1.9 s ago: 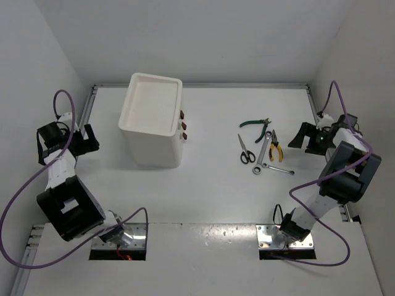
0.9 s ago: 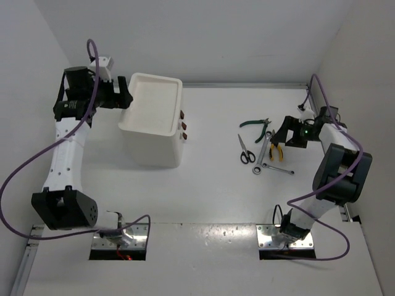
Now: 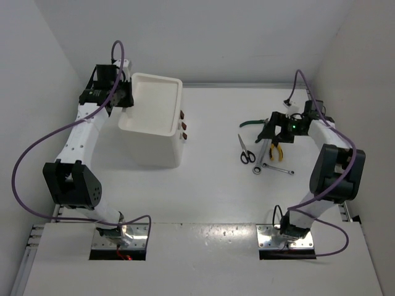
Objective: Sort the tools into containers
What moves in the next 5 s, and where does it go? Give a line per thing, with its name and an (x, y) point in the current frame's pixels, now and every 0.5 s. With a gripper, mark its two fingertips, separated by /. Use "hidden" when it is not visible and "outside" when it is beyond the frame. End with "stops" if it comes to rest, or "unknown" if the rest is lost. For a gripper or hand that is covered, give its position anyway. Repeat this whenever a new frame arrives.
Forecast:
robot's right gripper: (258, 137)/(271, 140) (222, 134)/(229, 136) (202, 137)/(205, 143) (187, 137)/(189, 144) (184, 133)/(185, 140) (183, 136)/(183, 137) (191, 135)/(193, 140) (186, 134)/(190, 142) (183, 132)/(185, 139) (182, 131)/(182, 136) (185, 136)/(185, 136)

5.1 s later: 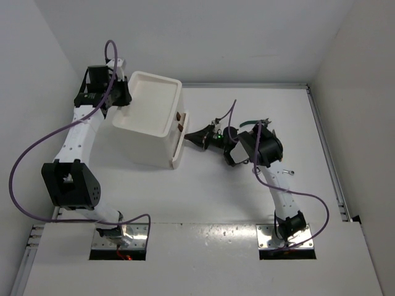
white drawer with brown handle: (162, 136) (179, 138) (185, 138) (186, 135) stops
green-handled cutting pliers: (257, 128) (257, 128) (259, 128) (260, 128) (260, 128) (260, 128) (260, 128) (260, 128) (260, 128) (257, 126) (245, 116)
robot's right gripper: (188, 136)/(188, 136) (204, 135)/(204, 135) (213, 136)/(213, 136) (221, 136)/(222, 140) (230, 122)/(232, 125) (274, 130)/(276, 131) (267, 137)/(269, 138) (265, 137)/(270, 139) (262, 138)/(265, 140) (266, 137)/(266, 137) (262, 131)/(263, 131)

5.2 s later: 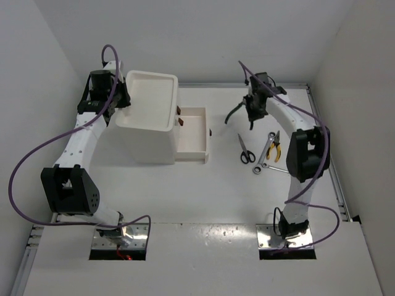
green-handled cutting pliers: (241, 113) (208, 107) (199, 119) (192, 120) (190, 122) (189, 126) (188, 131) (187, 133) (187, 134) (187, 134) (181, 134)
robot's right gripper: (252, 119)/(252, 119) (216, 115)/(217, 114) (210, 120)/(211, 120) (204, 123)/(204, 123) (199, 125)/(199, 124) (199, 131)/(200, 131) (192, 135)/(199, 132) (198, 136)/(207, 133) (216, 128)/(220, 130) (215, 133)/(215, 137) (202, 134)/(202, 138)

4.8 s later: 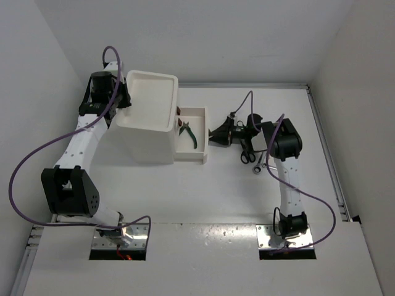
white drawer with brown handle: (185, 134) (173, 134) (165, 133) (158, 133) stops
green-handled cutting pliers: (187, 134) (176, 134) hidden hidden hidden hidden hidden hidden hidden hidden hidden
robot's right gripper: (210, 135)/(210, 139) (196, 136)/(196, 139) (189, 135)/(189, 137) (181, 135)/(180, 136) (182, 136)/(182, 139) (207, 120)/(207, 126) (193, 125)/(194, 131) (184, 127)/(183, 134) (181, 127)/(181, 133) (187, 120)/(186, 127) (185, 118)/(185, 125)

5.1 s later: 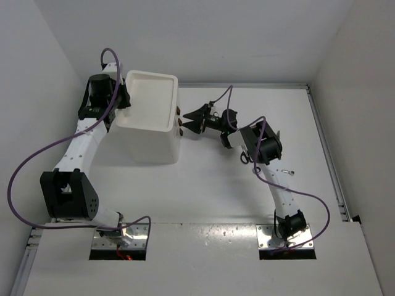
white drawer with brown handle: (154, 121) (154, 121) (154, 121) (154, 121) (164, 122) (179, 122) (184, 123) (182, 121) stops
robot's right gripper: (184, 117)/(183, 124) (181, 115)/(180, 122) (181, 119)/(180, 126) (180, 118)/(179, 121) (181, 120)/(181, 120) (203, 119)/(203, 119) (216, 121)/(215, 126) (237, 104)/(237, 109) (265, 140)/(271, 142) (280, 156)/(288, 158) (277, 158)/(285, 160)

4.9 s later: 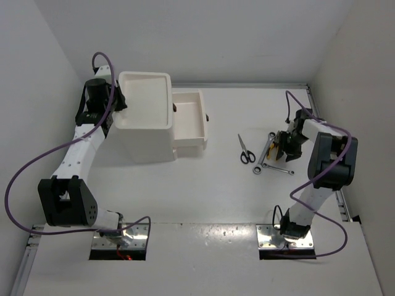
white drawer with brown handle: (181, 120) (181, 120) (181, 120) (181, 120) (181, 120) (181, 120) (181, 120) (181, 120) (171, 120) (155, 120) (152, 120)
yellow-handled long-nose pliers: (275, 147) (275, 147) (275, 144) (240, 100) (197, 110) (191, 121) (191, 123) (191, 123) (181, 124) hidden hidden
robot's right gripper: (277, 159)/(285, 160) (277, 154)/(282, 155) (279, 152)/(279, 152) (235, 100)/(235, 100) (200, 117)/(200, 117) (192, 113)/(200, 112) (230, 117)/(231, 121) (212, 120)/(214, 124) (198, 121)/(200, 124) (180, 125)/(182, 128) (183, 125)/(185, 129)

